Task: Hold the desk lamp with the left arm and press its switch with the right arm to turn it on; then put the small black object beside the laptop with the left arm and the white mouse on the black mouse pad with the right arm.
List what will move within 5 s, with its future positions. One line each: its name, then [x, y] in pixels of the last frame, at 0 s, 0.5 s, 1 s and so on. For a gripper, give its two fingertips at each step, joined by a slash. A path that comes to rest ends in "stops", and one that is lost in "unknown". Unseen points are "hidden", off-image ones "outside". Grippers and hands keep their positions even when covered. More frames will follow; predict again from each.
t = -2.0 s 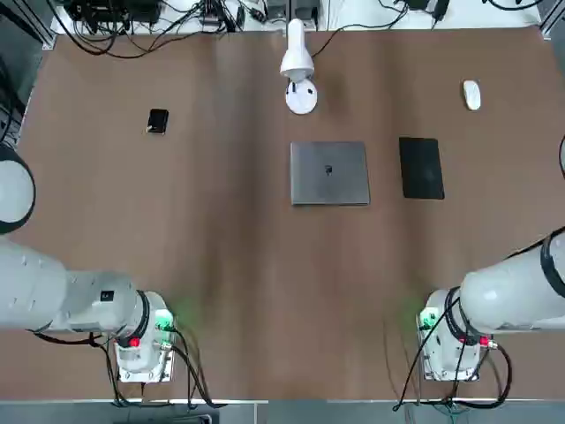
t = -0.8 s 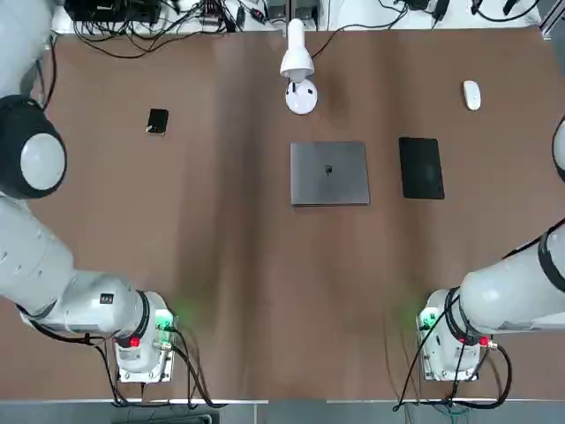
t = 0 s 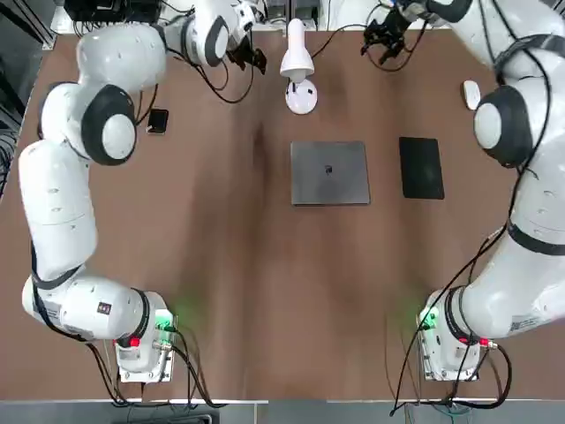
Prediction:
left gripper: [244, 71]/[264, 74] [263, 89]/[282, 93] [274, 91]/[292, 94] [280, 90]/[297, 93] [286, 91]/[300, 91] [288, 93]/[299, 90] [290, 93]/[300, 89] [292, 93]/[301, 90] [295, 94]/[303, 90] stops
right gripper: [362, 55]/[380, 64] [343, 70]/[350, 74] [329, 75]/[332, 79] [312, 86]/[314, 90] [310, 88]/[312, 91] [321, 88]/[324, 92] [325, 88]/[328, 91] [325, 86]/[327, 90] [321, 84]/[323, 88] [318, 83]/[319, 86] [315, 84]/[317, 88]

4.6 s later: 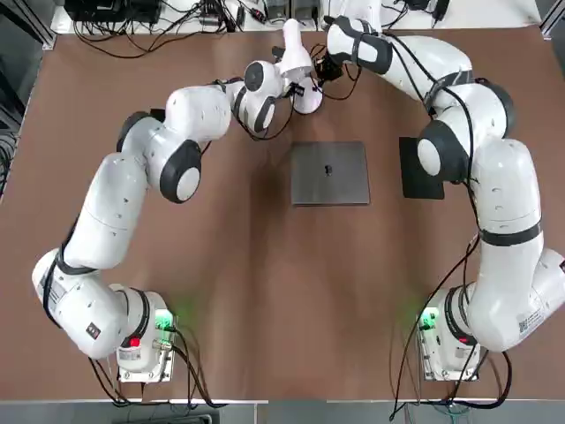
left gripper: [298, 95]/[305, 91] [296, 95]/[304, 91] [295, 95]/[303, 91] [295, 95]/[303, 91] [295, 95]/[303, 91] [295, 95]/[303, 91] [295, 95]/[303, 91] [295, 95]/[303, 91] [295, 95]/[303, 91] [292, 96]/[301, 92] [275, 97]/[289, 93]
right gripper: [317, 82]/[319, 86] [314, 85]/[316, 88] [311, 87]/[313, 91] [308, 89]/[309, 92] [307, 90]/[308, 93] [305, 90]/[307, 93] [305, 90]/[307, 93] [307, 87]/[310, 90] [329, 76]/[335, 79] [373, 66]/[387, 69] [429, 58]/[452, 61]

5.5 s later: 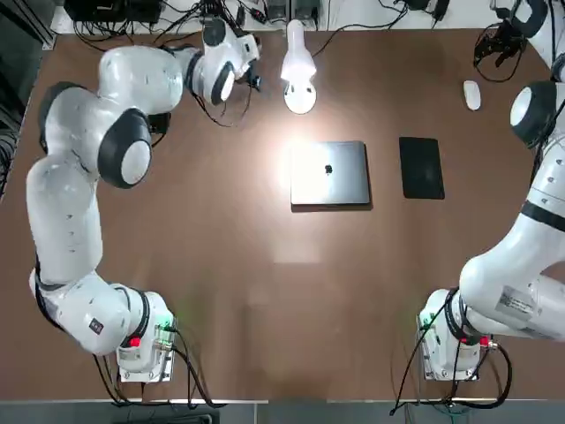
white computer mouse: [471, 95] [471, 95] [471, 95] [471, 95] [472, 95] [466, 83] [444, 99] [430, 140] [425, 160] stops
left gripper: [242, 87]/[260, 92] [216, 63]/[238, 71] [177, 40]/[203, 45] [142, 55]/[169, 55] [123, 57]/[154, 58] [112, 35]/[143, 38] [108, 23]/[139, 26] [107, 24]/[138, 26] [123, 66]/[149, 64] [139, 97]/[163, 95] [142, 111]/[165, 109]
right gripper: [475, 65]/[497, 67] [463, 78]/[485, 79] [464, 84]/[486, 84] [463, 90]/[483, 89] [463, 91]/[481, 89] [458, 78]/[475, 76] [436, 93]/[453, 92] [422, 133]/[439, 132] [417, 154]/[434, 153] [417, 155]/[434, 155] [421, 128]/[442, 129]

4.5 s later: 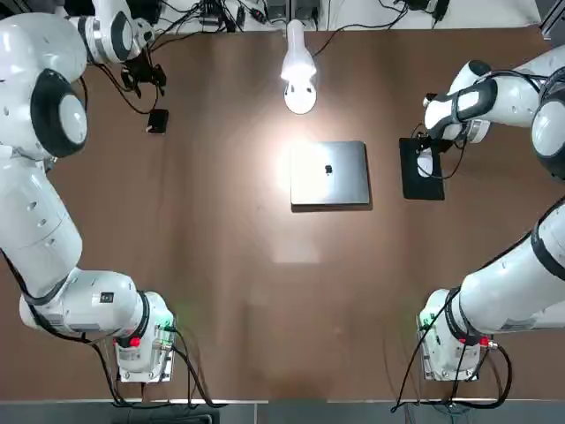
small black box: [157, 121] [157, 121] [157, 121] [157, 121] [162, 123] [189, 132] [215, 140] [239, 148] [253, 153] [265, 157] [264, 157]
left gripper: [139, 97]/[163, 95] [142, 111]/[165, 109] [144, 122]/[167, 120] [145, 123]/[167, 121] [152, 126]/[172, 124] [178, 135]/[199, 133] [205, 144]/[225, 142] [229, 152]/[249, 150] [243, 158]/[265, 155] [251, 156]/[274, 153] [223, 121]/[248, 116]
right gripper: [417, 155]/[434, 155] [421, 128]/[442, 129] [431, 90]/[456, 92] [458, 25]/[487, 26] outside outside outside [483, 2]/[515, 2] [484, 3]/[516, 4] stops

